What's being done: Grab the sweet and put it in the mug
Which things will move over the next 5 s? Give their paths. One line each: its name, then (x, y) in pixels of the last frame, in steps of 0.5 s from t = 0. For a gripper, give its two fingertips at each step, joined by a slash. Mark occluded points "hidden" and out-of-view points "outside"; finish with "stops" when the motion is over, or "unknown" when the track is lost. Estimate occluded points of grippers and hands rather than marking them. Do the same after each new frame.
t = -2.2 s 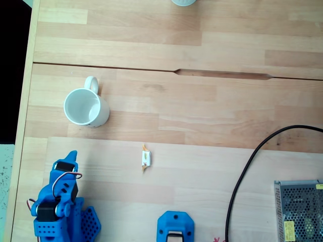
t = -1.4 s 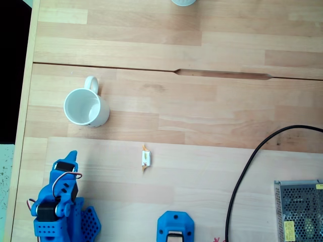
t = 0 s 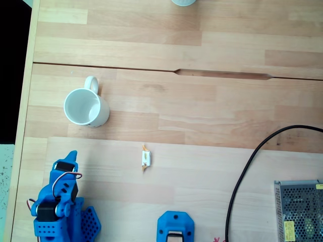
gripper: (76, 154)/(76, 152) (76, 154)/(76, 152) (82, 156)/(83, 154) (84, 156)/(84, 154) (78, 151)/(78, 149) (101, 155)/(102, 155) (115, 179)/(117, 179) (119, 178)/(126, 178) (126, 172)/(139, 173) (130, 181)/(144, 183) (138, 177)/(152, 179)

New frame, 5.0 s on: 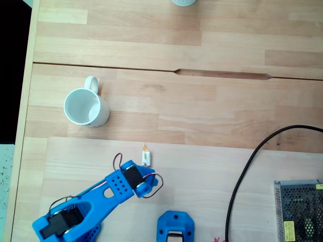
gripper: (138, 177)/(152, 179) (135, 159)/(148, 158) (137, 164)/(151, 163) (139, 163)/(153, 163) (143, 160)/(157, 160) (143, 161)/(156, 161) (138, 157)/(152, 156) (138, 157)/(147, 156) (138, 157)/(141, 157) (132, 123)/(135, 122) (70, 101)/(72, 98)

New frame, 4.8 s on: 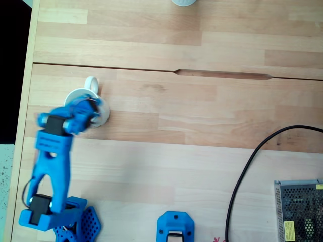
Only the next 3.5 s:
white and orange wrapped sweet: hidden (75, 103) (79, 107) (89, 105) (92, 103) stops
gripper: (88, 103)/(91, 101) (70, 101)/(72, 98) (75, 106)/(77, 104) (77, 106)/(86, 95) (62, 112)/(62, 111) (61, 155)/(62, 154) (84, 163)/(85, 163) (88, 164)/(88, 163)

